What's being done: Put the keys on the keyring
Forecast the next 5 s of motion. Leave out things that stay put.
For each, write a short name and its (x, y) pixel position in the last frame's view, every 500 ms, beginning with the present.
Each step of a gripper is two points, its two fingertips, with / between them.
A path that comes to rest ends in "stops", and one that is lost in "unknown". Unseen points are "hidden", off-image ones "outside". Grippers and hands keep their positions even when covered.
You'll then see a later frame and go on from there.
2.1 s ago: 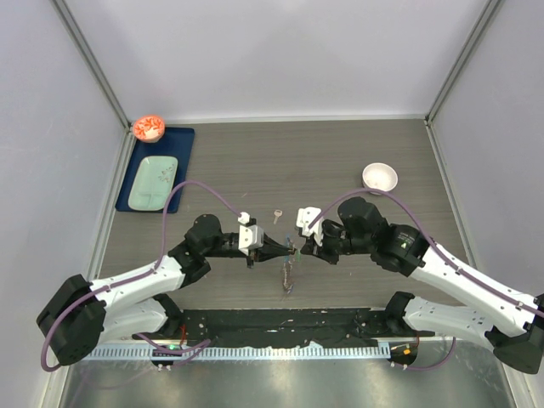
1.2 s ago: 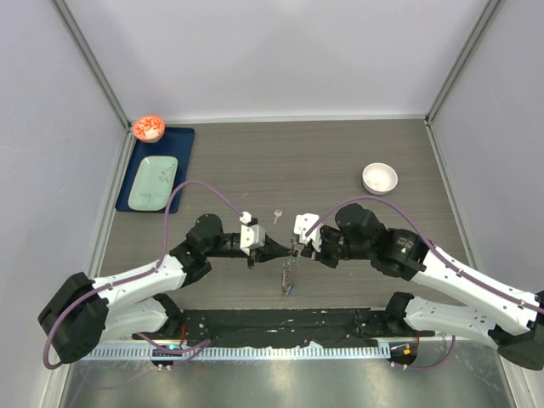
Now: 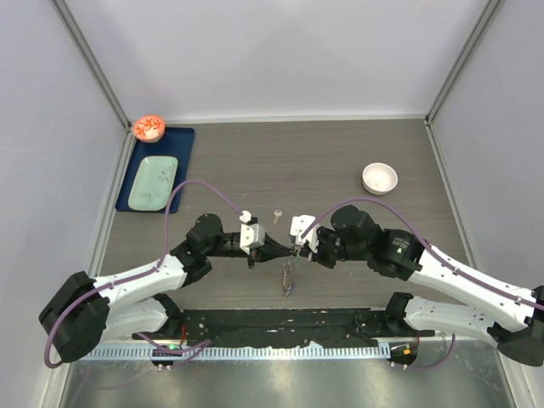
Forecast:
large keyring with blue tag: (289, 269) (289, 269) (289, 269) (289, 269) (289, 269) (290, 269) (290, 268) (288, 267) (282, 263) (262, 248) (256, 243)
robot's left gripper: (291, 253)/(291, 253) (291, 253)/(291, 253) (291, 253)/(291, 253) (291, 253)/(291, 253) (292, 253)/(292, 253) (292, 251)/(292, 251) (292, 248)/(292, 248) (290, 248)/(290, 248) (280, 237)/(280, 237) (245, 227)/(245, 227) (238, 225)/(238, 225)
robot's right gripper: (300, 253)/(300, 253) (300, 253)/(300, 253) (302, 252)/(302, 252) (301, 253)/(301, 252) (300, 253)/(300, 253) (300, 253)/(300, 253) (299, 251)/(299, 251) (302, 251)/(302, 251) (302, 254)/(302, 254) (308, 253)/(308, 253) (304, 239)/(304, 239)

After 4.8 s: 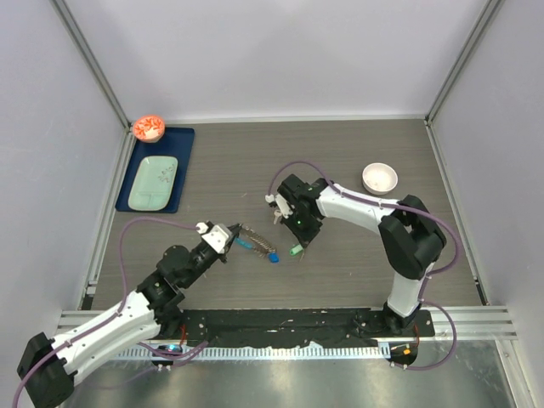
large keyring with blue tag: (258, 243) (254, 242) (252, 242) (252, 242) (252, 242) (252, 242) (252, 243) (255, 245) (266, 260) (280, 266) (291, 261)
key with green tag: (298, 251) (298, 241) (298, 238) (296, 239) (295, 239) (294, 234) (294, 229) hidden (304, 231) (304, 241) (303, 246)
robot's left gripper: (241, 225)/(241, 225) (237, 225)/(237, 225) (237, 225)/(237, 225) (237, 225)/(237, 225) (237, 225)/(237, 225) (237, 225)/(237, 225) (237, 225)/(237, 225) (243, 229)/(243, 229) (265, 243)/(265, 243) (283, 247)/(283, 247) (294, 247)/(294, 247)
robot's right gripper: (305, 245)/(305, 245) (304, 236)/(305, 235) (300, 231)/(307, 225) (304, 242)/(312, 235) (301, 234)/(308, 228) (304, 233)/(309, 229) (305, 231)/(306, 231) (307, 218)/(307, 217) (306, 225)/(307, 225) (306, 238)/(306, 238) (306, 244)/(306, 244)

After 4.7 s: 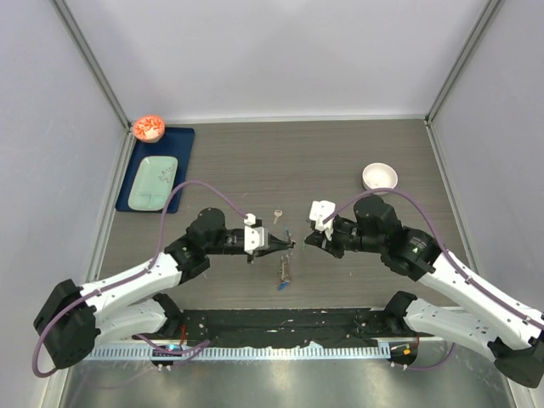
large keyring with blue tag: (286, 261) (297, 262) (295, 262) stops

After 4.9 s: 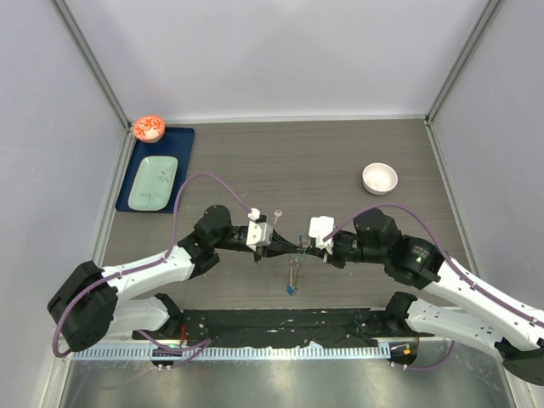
robot's left gripper: (299, 250)/(299, 250) (298, 250)/(298, 250) (298, 252)/(298, 252) (299, 252)/(299, 252) (296, 247)/(296, 247) (292, 243)/(292, 243) (287, 231)/(290, 238) (282, 226)/(285, 238) (295, 242)/(294, 248) stops

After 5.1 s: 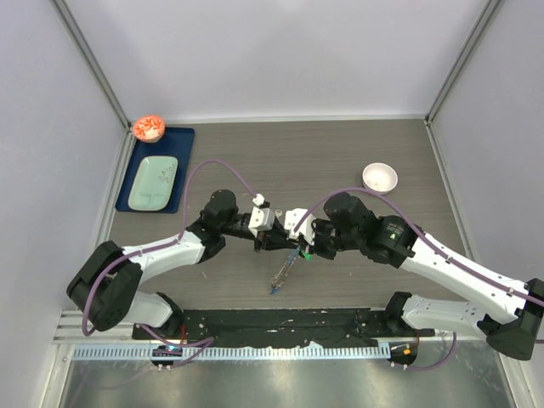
key with green tag: (307, 255) (307, 255) (305, 254) (306, 255) (307, 257) (307, 255) (307, 254) (306, 254) (299, 250) (293, 249) hidden
robot's left gripper: (298, 242)/(297, 246) (298, 244)/(297, 248) (297, 244)/(297, 244) (291, 236)/(291, 236) (294, 238)/(294, 248) (296, 235)/(295, 244) (298, 242)/(296, 250) (298, 247)/(298, 247) (292, 241)/(292, 241) (290, 239)/(290, 239) (288, 233)/(290, 241)

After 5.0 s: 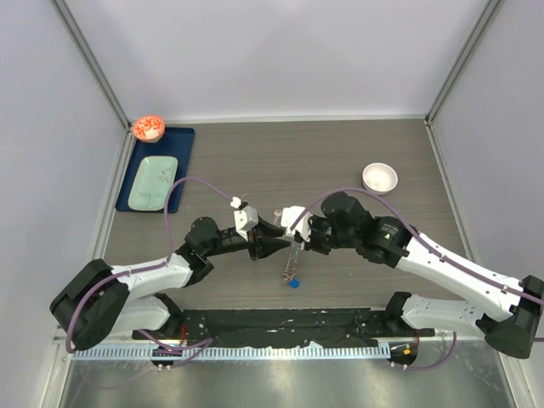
robot's left gripper: (288, 233)/(290, 242) (289, 227)/(292, 241) (299, 233)/(296, 248) (300, 241)/(297, 253) (295, 242)/(294, 251) (295, 233)/(293, 250) (298, 237)/(298, 251) (289, 247)/(291, 252) (276, 243)/(281, 251) (269, 230)/(278, 244) (274, 231)/(280, 250)
robot's right gripper: (298, 240)/(298, 239) (300, 240)/(300, 239) (300, 242)/(300, 241) (300, 241)/(300, 241) (301, 240)/(301, 239) (300, 241)/(300, 240) (298, 238)/(298, 238) (285, 235)/(285, 235) stops

